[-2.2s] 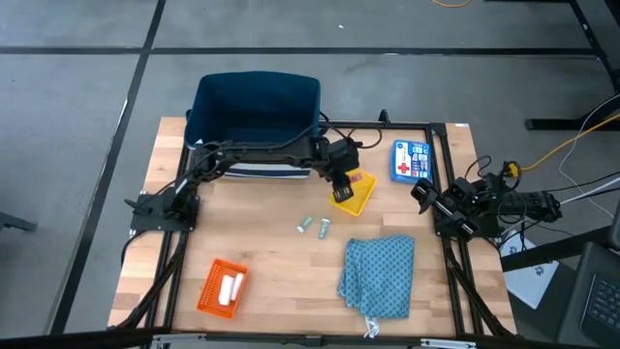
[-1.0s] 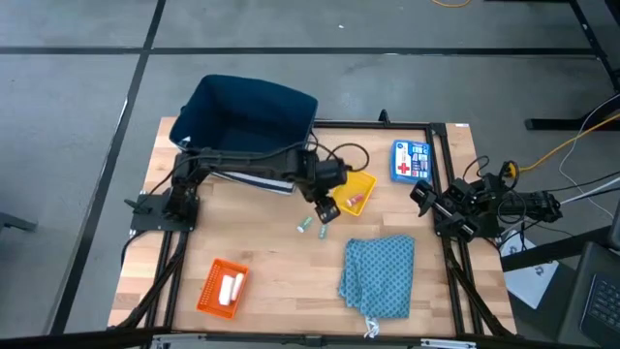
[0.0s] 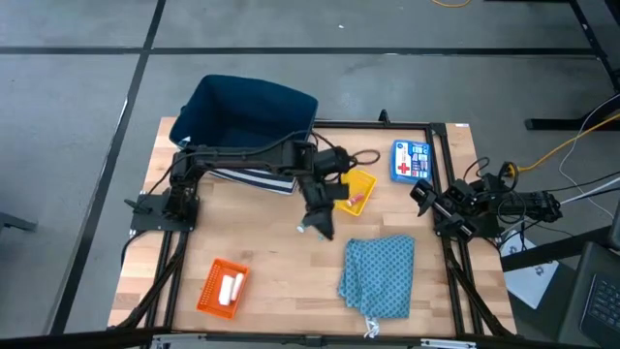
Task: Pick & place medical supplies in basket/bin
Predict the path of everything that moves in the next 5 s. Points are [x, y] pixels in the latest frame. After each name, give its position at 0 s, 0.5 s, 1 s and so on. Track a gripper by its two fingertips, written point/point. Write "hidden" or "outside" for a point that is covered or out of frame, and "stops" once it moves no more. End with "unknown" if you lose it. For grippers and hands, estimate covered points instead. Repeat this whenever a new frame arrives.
navy striped fabric bin: [245, 132] [251, 126] stops
robot's left gripper: [333, 235]/[331, 240] [285, 215]/[285, 220] [291, 188]/[291, 192] [313, 225]/[314, 228] [312, 218]/[318, 226] [308, 222]/[316, 231] [303, 224]/[310, 232] [304, 227]/[309, 234] [307, 227]/[310, 231] [345, 198]/[348, 201] [358, 179]/[361, 181]

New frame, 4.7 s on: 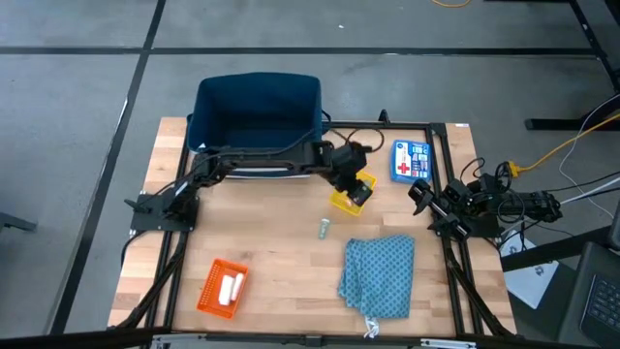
small green bottle: [324, 229] [324, 229] [324, 229] [324, 229] [324, 229] [324, 229] hidden hidden hidden hidden [353, 197]
robot's left gripper: [360, 187]/[363, 190] [357, 181]/[362, 184] [356, 179]/[364, 185] [343, 213]/[349, 221] [321, 224]/[331, 230] [318, 221]/[328, 227] [320, 226]/[329, 231] [329, 231]/[333, 233] [361, 211]/[365, 214] [355, 177]/[358, 179] [353, 183]/[360, 188]

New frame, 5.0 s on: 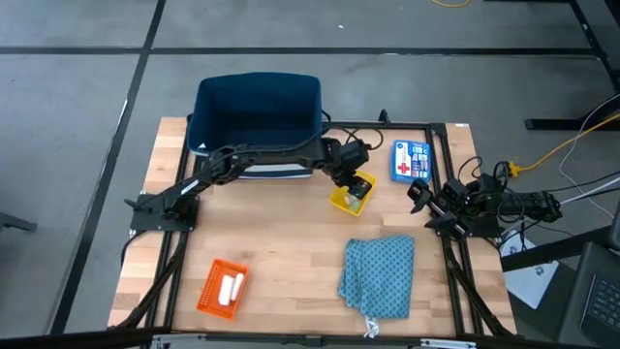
robot's left gripper: [353, 183]/[360, 188] [361, 191]/[369, 197] [356, 216]/[364, 224] [355, 233]/[365, 238] [352, 236]/[361, 242] [357, 233]/[365, 240] [357, 230]/[365, 237] [359, 230]/[367, 237] [352, 236]/[360, 242] [348, 271]/[355, 276] [343, 271]/[352, 275]
robot's right gripper: [425, 225]/[412, 212] [424, 225]/[411, 212] [428, 224]/[413, 223] [413, 240]/[405, 242] [406, 214]/[398, 218] [399, 194]/[392, 201] [407, 204]/[397, 210] [398, 256]/[398, 256] [408, 264]/[408, 264] [404, 272]/[404, 271] [404, 282]/[404, 282]

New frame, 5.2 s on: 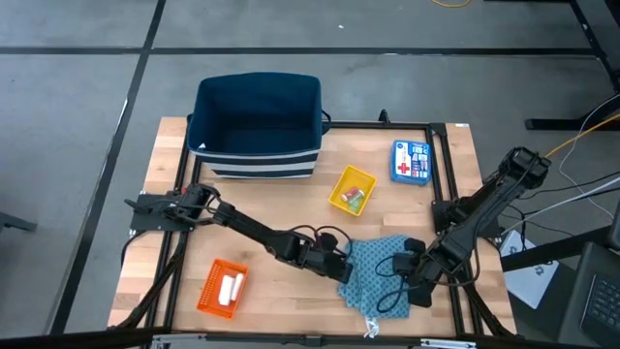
blue patterned hospital gown: [378, 277] [378, 277] [382, 277] [386, 277] [389, 277] [388, 276] [385, 273] [385, 272] [387, 273] [391, 274] [395, 276]
robot's left gripper: [337, 269]/[348, 274] [348, 265]/[359, 269] [355, 274]/[365, 277] [368, 267]/[376, 269] [366, 286]/[374, 288] [372, 265]/[380, 266] [365, 264]/[375, 265] [370, 257]/[379, 258] [373, 261]/[382, 262] [373, 278]/[380, 280] [382, 278]/[382, 278]
robot's right gripper: [403, 281]/[403, 281] [401, 283]/[401, 283] [398, 283]/[398, 283] [398, 285]/[398, 285] [401, 282]/[401, 282] [395, 283]/[395, 283] [393, 282]/[393, 282] [389, 281]/[389, 281] [387, 278]/[387, 278] [391, 279]/[391, 279] [392, 283]/[392, 282]

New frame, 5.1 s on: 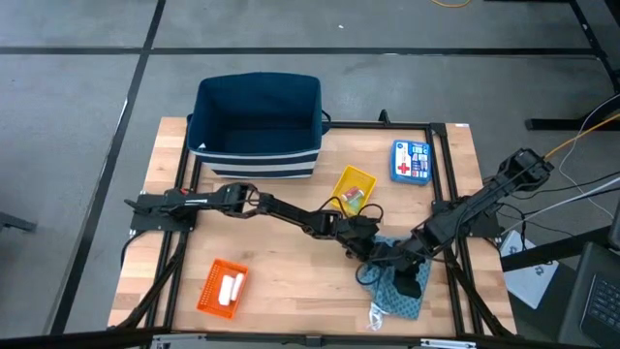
blue patterned hospital gown: [395, 276] [387, 271] [371, 261] [365, 254] [358, 266] [356, 235] [327, 168] [284, 118] [258, 107] [260, 120] [270, 130]
robot's left gripper: [383, 279]/[383, 279] [389, 281]/[389, 281] [386, 273]/[386, 273] [380, 266]/[380, 266] [367, 280]/[367, 280] [368, 239]/[368, 239] [332, 162]/[332, 162] [284, 81]/[284, 81] [281, 60]/[281, 60] [292, 86]/[292, 86] [276, 105]/[276, 105]
robot's right gripper: [393, 286]/[393, 283] [395, 294]/[393, 285] [389, 288]/[386, 278] [397, 280]/[397, 269] [420, 260]/[423, 250] [422, 246]/[426, 237] [419, 243]/[423, 233] [415, 238]/[420, 229] [411, 232]/[416, 224] stops

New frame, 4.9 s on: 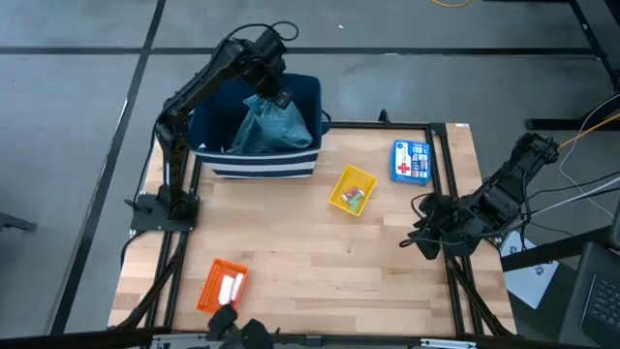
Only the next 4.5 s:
robot's left gripper: [282, 101]/[282, 101] [270, 132]/[270, 132] [295, 156]/[295, 156] [286, 142]/[292, 144] [295, 116]/[298, 121] [292, 160]/[289, 172] [286, 206]/[275, 222] [259, 214]/[246, 231] [238, 222]/[228, 237] [237, 221]/[228, 234]
robot's right gripper: [409, 236]/[414, 227] [407, 236]/[413, 226] [406, 234]/[411, 224] [405, 231]/[410, 222] [404, 230]/[410, 221] [396, 236]/[400, 228] [398, 259]/[394, 246] [450, 236]/[437, 222] [450, 224]/[437, 212] [437, 243]/[424, 234]

